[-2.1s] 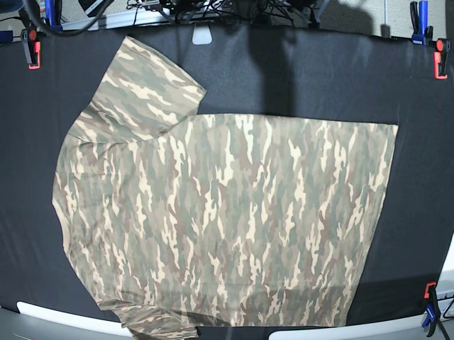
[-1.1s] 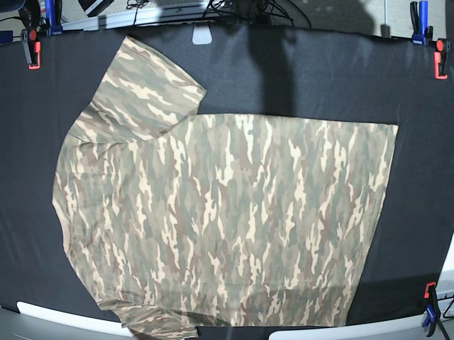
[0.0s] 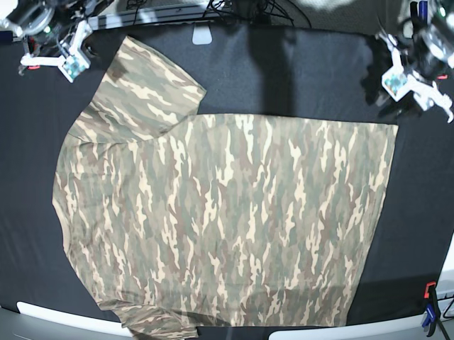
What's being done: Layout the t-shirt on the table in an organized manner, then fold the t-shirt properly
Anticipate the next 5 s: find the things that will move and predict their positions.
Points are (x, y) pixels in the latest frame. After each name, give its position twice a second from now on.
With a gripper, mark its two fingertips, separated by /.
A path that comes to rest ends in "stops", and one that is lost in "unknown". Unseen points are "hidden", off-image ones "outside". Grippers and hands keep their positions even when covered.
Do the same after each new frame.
camouflage t-shirt: (211, 207) (211, 207) (210, 207) (210, 208) (210, 208) (210, 208) (210, 209) (212, 202) (214, 182) (216, 162) (217, 156)
robot's left gripper: (392, 117)/(381, 103) (381, 118)/(374, 105) (383, 141)/(378, 128) (377, 132)/(376, 131) (375, 131)/(374, 130) (375, 131)/(374, 130) (375, 131)/(374, 130) (372, 128)/(371, 127) (375, 84)/(374, 83) (382, 48)/(382, 47) (390, 47)/(390, 46)
robot's right gripper: (79, 64)/(71, 69) (70, 77)/(61, 83) (71, 79)/(62, 84) (88, 85)/(70, 102) (82, 82)/(73, 99) (102, 96)/(95, 113) (112, 109)/(107, 120) (107, 117)/(107, 118) (83, 83)/(83, 84) (78, 45)/(77, 45) (76, 41)/(76, 41)

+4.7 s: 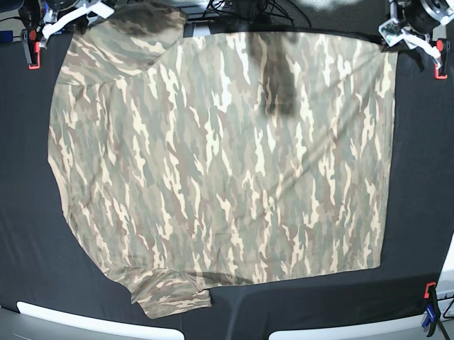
camouflage t-shirt: (216, 154) (217, 157) (217, 163) (217, 181) (219, 188) (221, 194) stops
robot's left gripper: (385, 51)/(384, 50) (390, 45)/(390, 44) (399, 98)/(399, 98) (390, 135)/(389, 134) (385, 159)/(384, 159) (389, 158)/(388, 158) (390, 159)/(389, 158) (393, 165)/(383, 159) (427, 179)/(413, 169) (393, 114)/(384, 98) (389, 114)/(382, 100)
robot's right gripper: (77, 46)/(76, 47) (76, 38)/(76, 38) (76, 104)/(76, 105) (64, 150)/(63, 150) (63, 168)/(62, 168) (86, 188)/(86, 189) (81, 198)/(81, 198) (69, 202)/(67, 204) (61, 209)/(48, 217) (73, 188)/(60, 198) (72, 187)/(58, 197)

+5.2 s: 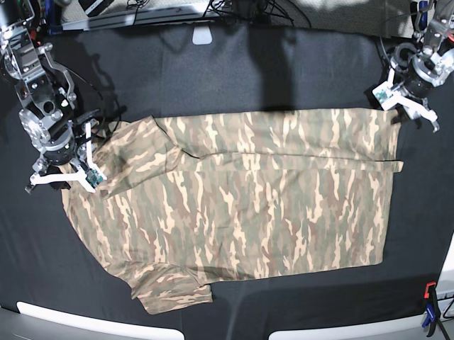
camouflage t-shirt: (222, 198) (222, 198) (222, 198) (221, 196) (217, 182) (211, 147) (210, 138) (208, 135) stops
robot's left gripper: (391, 110)/(387, 102) (388, 105)/(387, 105) (388, 105)/(387, 105) (383, 107)/(383, 106) (387, 89)/(386, 88) (390, 49)/(389, 48) (393, 45)/(393, 44) (412, 60)/(404, 44) (400, 132)/(385, 118) (385, 190)/(368, 186) (385, 203)/(371, 203)
robot's right gripper: (72, 187)/(58, 196) (99, 127)/(80, 147) (85, 131)/(69, 152) (72, 147)/(71, 148) (56, 125)/(55, 126) (46, 73)/(45, 74) (38, 71)/(38, 72) (32, 69)/(28, 71) (56, 130)/(50, 131) (76, 193)/(71, 195) (56, 225)/(52, 226)

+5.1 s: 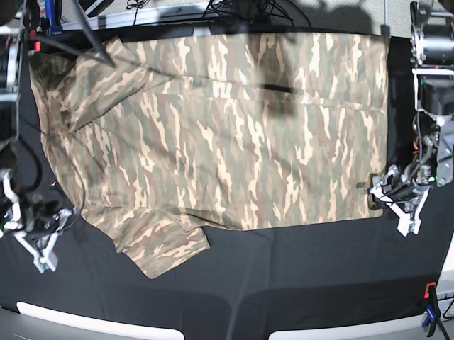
camouflage t-shirt: (207, 135) (207, 135) (207, 135) (207, 135) (207, 135) (207, 135) (207, 133) (205, 117) (202, 101) (202, 93) (203, 91)
robot's left gripper: (385, 203)/(370, 203) (367, 200)/(354, 201) (359, 199)/(359, 199) (359, 199)/(358, 199) (359, 199)/(358, 199) (359, 200)/(359, 200) (372, 205)/(372, 205) (382, 181)/(382, 181) (377, 147)/(376, 147) (391, 129)/(390, 129) (405, 126)/(384, 125)
robot's right gripper: (55, 228)/(51, 229) (41, 244)/(37, 244) (59, 240)/(39, 240) (78, 212)/(59, 212) (78, 194)/(62, 194) (76, 200)/(76, 200) (59, 204)/(58, 204) (26, 178)/(25, 178) (9, 122)/(8, 122) (23, 100)/(22, 100) (27, 123)/(12, 123)

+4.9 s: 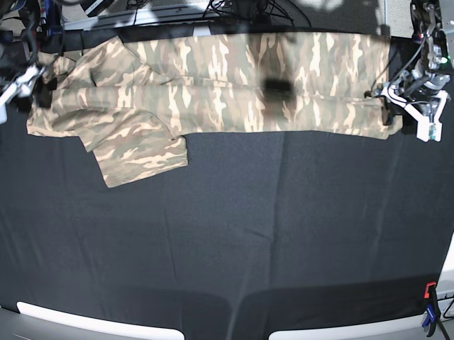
robot's left gripper: (403, 124)/(384, 124) (408, 151)/(385, 148) (408, 151)/(385, 148) (408, 151)/(385, 148) (408, 151)/(385, 148) (408, 151)/(385, 148) (408, 151)/(385, 149) (408, 151)/(385, 149) (407, 144)/(384, 142) (407, 109)/(387, 111) (371, 98)/(359, 97)
robot's right gripper: (32, 112)/(16, 112) (71, 175)/(54, 178) (112, 190)/(95, 194) (119, 176)/(111, 180) (112, 190)/(111, 191) (136, 164)/(136, 165) (166, 82)/(166, 83) (174, 73)/(172, 75) (176, 91)/(166, 103) (113, 136)/(101, 145) (111, 137)/(99, 146)

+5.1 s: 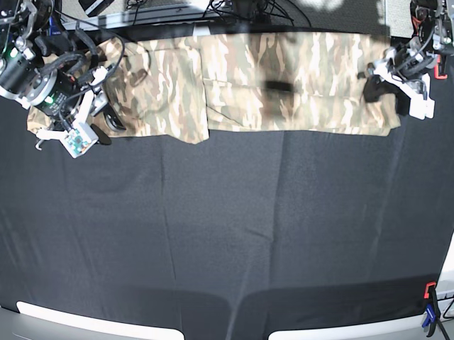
camouflage t-shirt: (211, 86) (232, 89) (234, 90) (206, 89) (200, 89) (200, 88) (199, 88) (200, 88) (202, 88) (204, 90) (206, 91)
robot's left gripper: (368, 97)/(364, 97) (413, 113)/(412, 113) (355, 111)/(353, 111) (259, 103)/(257, 103) (236, 102)/(219, 98) (256, 125)/(233, 115) (319, 145)/(296, 139) (325, 146)/(302, 141) (325, 145)/(302, 141) (332, 143)/(309, 137) (352, 142)/(330, 133)
robot's right gripper: (111, 137)/(99, 147) (100, 138)/(88, 146) (104, 143)/(92, 150) (104, 142)/(92, 149) (104, 142)/(92, 149) (89, 134)/(78, 140) (49, 117)/(30, 124) (91, 94)/(74, 101) (102, 94)/(97, 96) (76, 116)/(75, 117) (169, 135)/(167, 136)

